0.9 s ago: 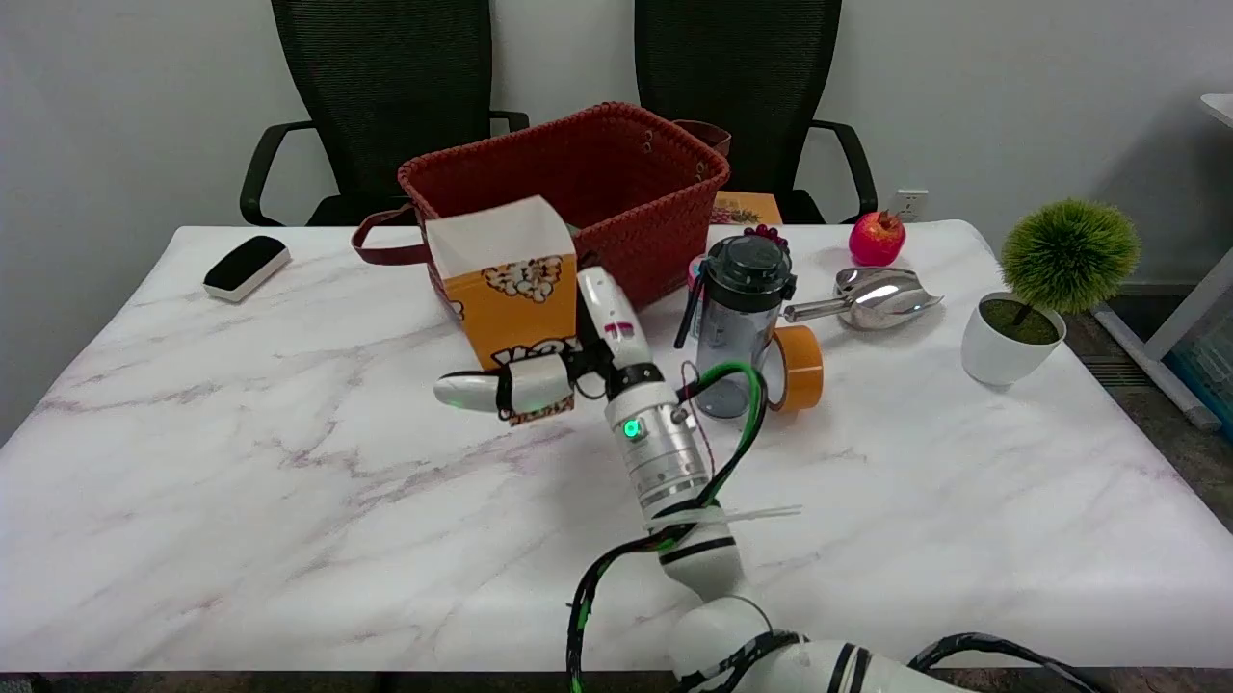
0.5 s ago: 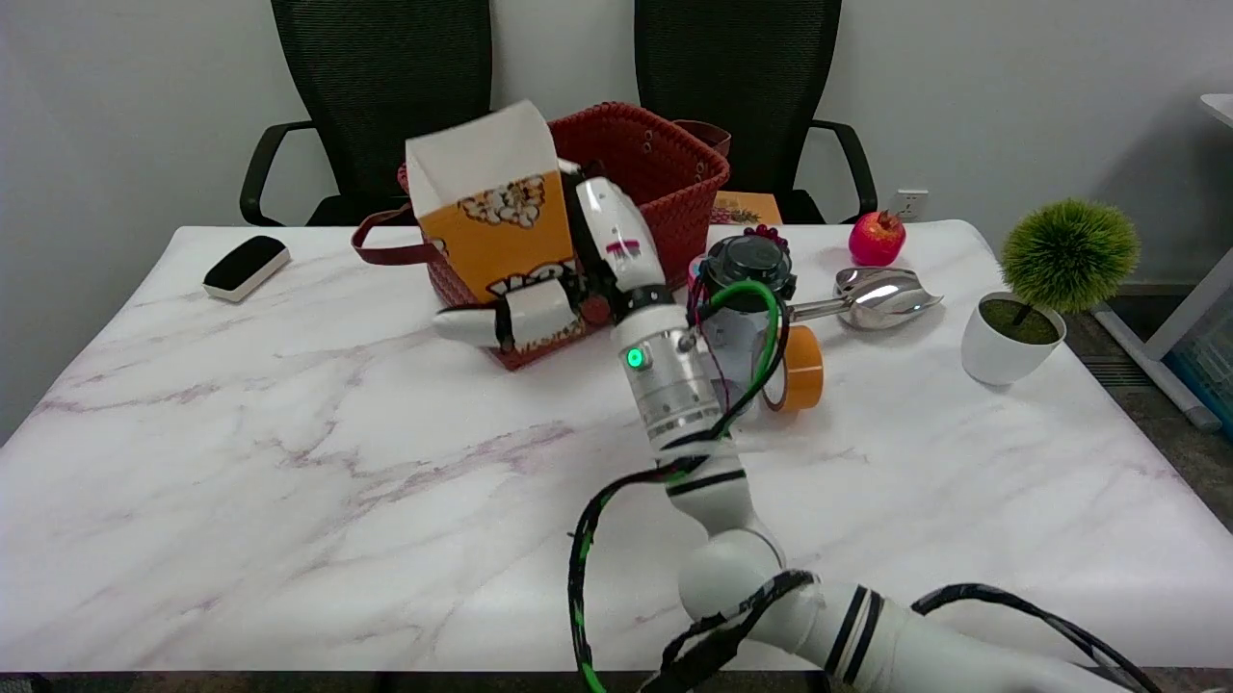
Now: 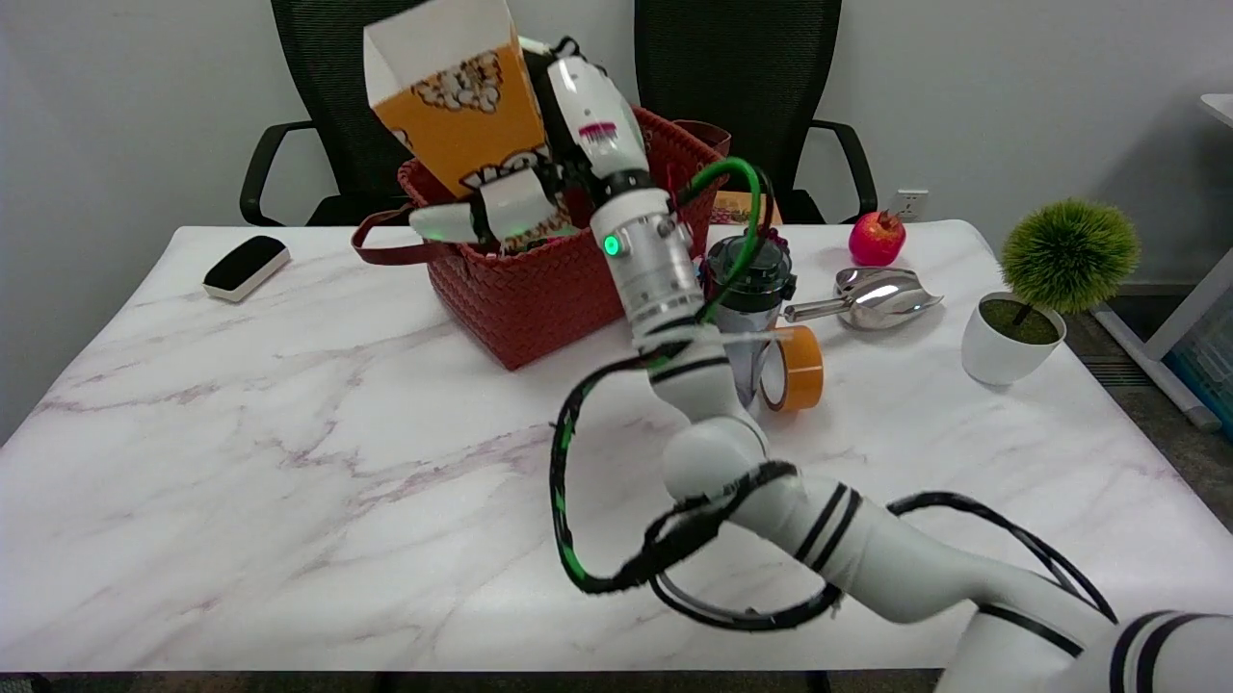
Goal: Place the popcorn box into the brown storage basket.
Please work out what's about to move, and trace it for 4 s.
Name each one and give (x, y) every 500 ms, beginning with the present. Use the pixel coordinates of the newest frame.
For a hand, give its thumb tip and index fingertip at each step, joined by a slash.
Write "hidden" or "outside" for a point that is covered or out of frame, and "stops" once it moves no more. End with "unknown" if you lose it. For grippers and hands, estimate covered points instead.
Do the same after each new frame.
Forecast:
orange popcorn box: (468, 117) (428, 33) (450, 4) (495, 18) (494, 87) (492, 156) (491, 212) stops
white five-fingered robot hand: (414, 223)/(457, 56) (387, 141)/(414, 0) (414, 104)/(435, 0) (460, 104)/(483, 0) (457, 75)/(510, 0) (453, 46)/(537, 0) (455, 36)/(568, 0) (472, 144)/(594, 0) (464, 242)/(590, 32)

